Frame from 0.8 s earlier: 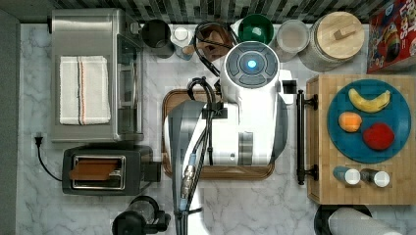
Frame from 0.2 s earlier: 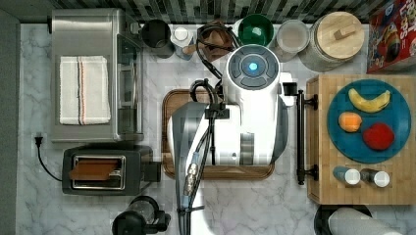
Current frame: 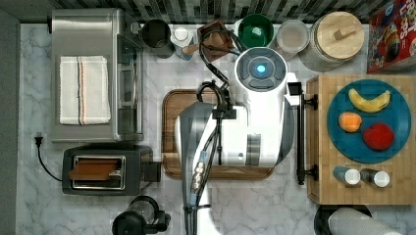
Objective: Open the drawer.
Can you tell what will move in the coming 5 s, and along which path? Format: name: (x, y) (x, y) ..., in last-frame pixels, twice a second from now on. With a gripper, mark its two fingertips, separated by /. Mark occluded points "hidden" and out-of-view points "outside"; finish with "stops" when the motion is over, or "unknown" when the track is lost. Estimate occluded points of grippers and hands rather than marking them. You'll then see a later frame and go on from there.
wooden drawer with black handle: (351, 139) (351, 139) (351, 139) (351, 139) (351, 139) (351, 139) (351, 139) (351, 139) (349, 139) (333, 139) (304, 139)
gripper: (260, 120)/(233, 100) (280, 121)/(249, 112) (314, 126)/(282, 121) (328, 127)/(296, 122) (326, 118)/(295, 116) (320, 123)/(290, 121) (308, 136)/(280, 135) (307, 140)/(280, 139) (306, 140)/(279, 137) (290, 135)/(264, 131) (252, 129)/(227, 127)

